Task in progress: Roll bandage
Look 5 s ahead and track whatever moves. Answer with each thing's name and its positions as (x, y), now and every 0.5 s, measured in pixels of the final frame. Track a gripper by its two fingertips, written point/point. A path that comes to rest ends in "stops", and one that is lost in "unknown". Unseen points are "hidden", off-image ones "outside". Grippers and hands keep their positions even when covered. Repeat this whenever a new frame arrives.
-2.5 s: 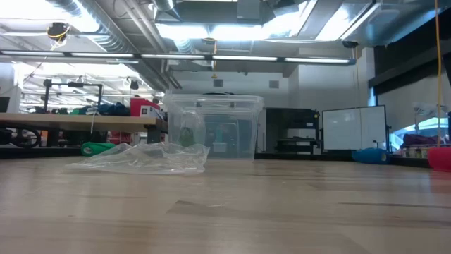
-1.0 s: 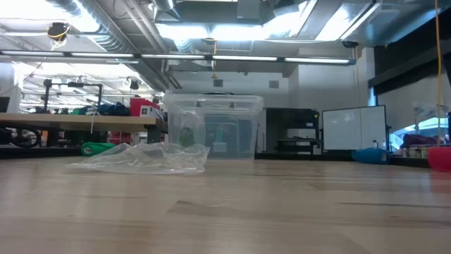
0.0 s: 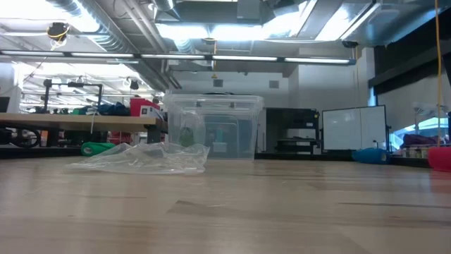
robot's right gripper: outside outside outside outside outside outside/(336, 16) outside/(332, 3) outside outside outside outside

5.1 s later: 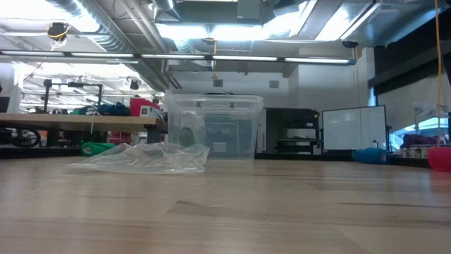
pink bandage roll: hidden hidden hidden hidden hidden hidden hidden (303, 5) (308, 4) (307, 4) (298, 30)
robot's right gripper: outside outside outside outside/(347, 14) outside outside outside outside/(284, 3) (300, 7)/(284, 17) (299, 10)/(289, 16) (302, 16)/(292, 21)

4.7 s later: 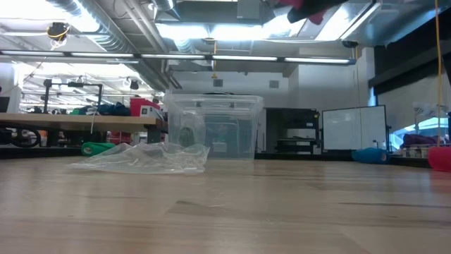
pink bandage roll: (305, 5) (293, 47) (282, 99) (282, 149) (289, 156) (295, 156) (290, 158) (294, 157) (293, 157) (288, 158) (299, 158)
robot's left gripper: outside (219, 1)/outside (184, 79)/(187, 72) (181, 102)/(184, 99) (182, 106)/(186, 103) (183, 105)/(187, 101) (186, 104)/(190, 100) stops
robot's right gripper: (301, 14)/(292, 19) (304, 24)/(295, 28) (307, 134)/(298, 130) (302, 174)/(294, 166) (323, 136)/(305, 132) (288, 123)/(273, 124) (267, 147)/(260, 139) (262, 149)/(257, 139) (263, 136)/(258, 128) (262, 159)/(257, 148) (267, 147)/(260, 136)

